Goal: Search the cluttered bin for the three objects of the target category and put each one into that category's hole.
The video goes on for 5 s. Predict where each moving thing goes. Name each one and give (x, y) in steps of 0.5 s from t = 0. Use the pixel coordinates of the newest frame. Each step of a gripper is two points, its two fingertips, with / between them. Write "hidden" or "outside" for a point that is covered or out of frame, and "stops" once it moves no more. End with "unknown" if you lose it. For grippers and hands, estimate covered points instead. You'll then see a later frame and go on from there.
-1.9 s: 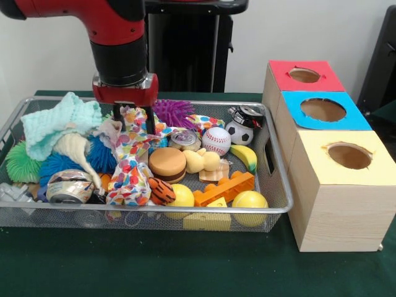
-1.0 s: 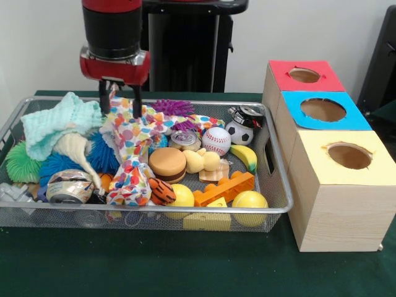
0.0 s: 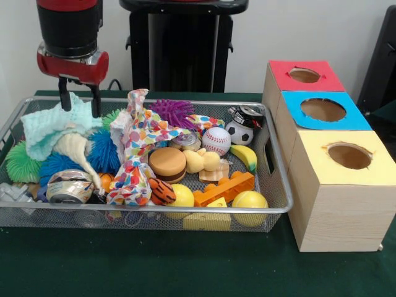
mint green cloth: (60, 123) (56, 127) (50, 132) (49, 132) (74, 127) (132, 130) (175, 126) (194, 127) (177, 126) (167, 121) (167, 120)
cream cloth: (75, 152) (79, 149) (84, 149) (84, 149) (84, 155) (121, 160) (146, 151) (166, 149) (142, 148) (127, 150) (127, 150)
colourful polka-dot cloth: (140, 146) (140, 146) (140, 146) (140, 146) (144, 147) (163, 158) (166, 171) (164, 175) (161, 173) (156, 171) (156, 171)
blue spiky ball: (103, 151) (104, 151) (105, 150) (105, 150) (113, 153) (147, 152) hidden hidden hidden (155, 159) (155, 159)
gripper: (89, 113)/(67, 109) (78, 132)/(57, 127) (74, 146)/(54, 142) (57, 148)/(56, 148) (87, 141)/(86, 141) (141, 144)/(140, 144) (184, 145)/(184, 145) (207, 148)/(206, 148) (206, 143)/(184, 141) (169, 119)/(146, 115) (139, 111)/(118, 107)

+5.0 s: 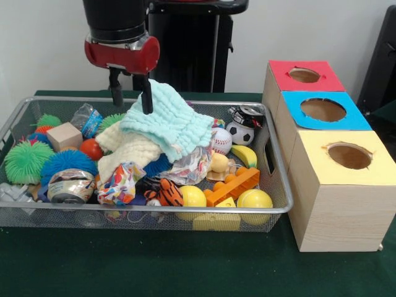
crushed plastic bottle with blue label: (88, 122) (88, 122) (88, 122) (88, 122) (91, 123) (96, 124) (105, 125) (107, 125) (98, 131) stops
gripper: (142, 112)/(120, 107) (124, 109)/(103, 104) (82, 109)/(63, 102) (63, 114)/(45, 106) (62, 117)/(47, 110) (78, 116)/(64, 111) (88, 120)/(74, 115) (93, 118)/(77, 114) (79, 109)/(61, 104) (79, 109)/(61, 104) (98, 118)/(80, 114)

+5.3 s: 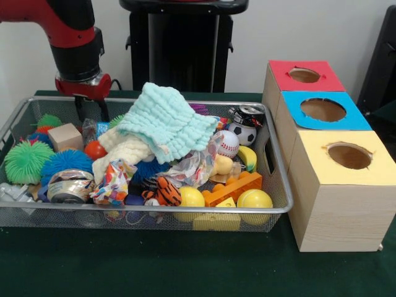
mint green cloth: (167, 122) (167, 122) (167, 122) (167, 122) (167, 122) (167, 122) (166, 122) (166, 122) (164, 122) (158, 122) (156, 122)
cream cloth: (122, 153) (122, 153) (122, 153) (122, 153) (122, 153) (122, 153) (121, 153) (121, 153) (120, 154) (117, 156) (115, 157)
gripper: (101, 124)/(84, 121) (98, 129)/(80, 127) (98, 132)/(80, 130) (103, 126)/(86, 124) (109, 123)/(91, 122) (107, 124)/(89, 123) (106, 125)/(88, 123) (108, 127)/(91, 126) (113, 138)/(95, 136) (100, 150)/(81, 145) (79, 145)/(60, 137)

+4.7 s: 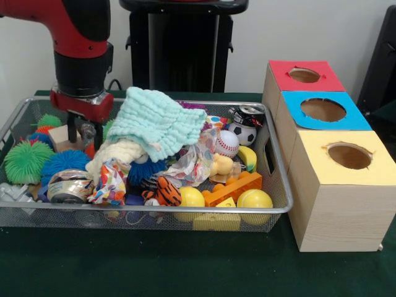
gripper: (89, 148)/(70, 142) (72, 140)/(55, 132) (64, 129)/(50, 119) (78, 118)/(66, 107) (93, 117)/(82, 107) (90, 124)/(80, 114) (91, 124)/(81, 114) (87, 125)/(77, 115) (83, 141)/(74, 132) (82, 142)/(74, 133) (107, 143)/(100, 135)

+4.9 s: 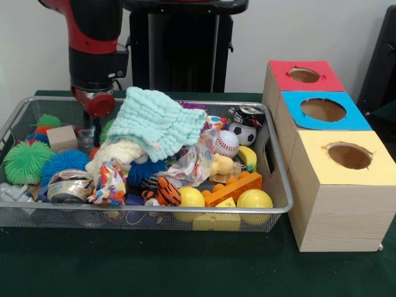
crushed plastic bottle with blue label: (97, 139) (117, 137) (114, 127) (106, 116) (95, 100) (94, 80) (103, 70) (153, 74) (210, 84) (257, 83) (293, 84)
gripper: (90, 142)/(81, 133) (109, 141)/(104, 135) (112, 130)/(106, 124) (100, 119)/(93, 113) (88, 105)/(81, 98) (75, 79)/(68, 70) (89, 70)/(81, 62) (130, 75)/(120, 67) (203, 86)/(191, 78) (251, 84)/(238, 77) (287, 85)/(273, 78)

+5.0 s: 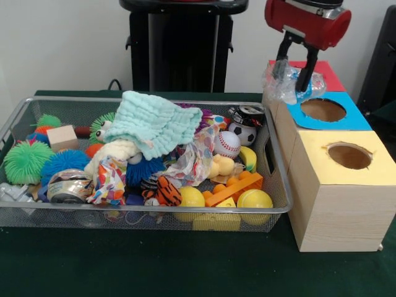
crushed plastic bottle with blue label: (293, 84) (303, 85) (304, 86) (297, 90) (298, 94) (307, 96) (316, 97) (318, 97) (316, 100) (320, 109) (323, 114)
gripper: (288, 85)/(275, 79) (307, 89)/(294, 82) (303, 89)/(290, 82) (290, 92)/(278, 86) (291, 97)/(280, 91) (303, 98)/(291, 92) (313, 101)/(302, 95) (322, 104)/(302, 94) (320, 95)/(300, 85) (324, 74)/(303, 64) (325, 91)/(304, 81)

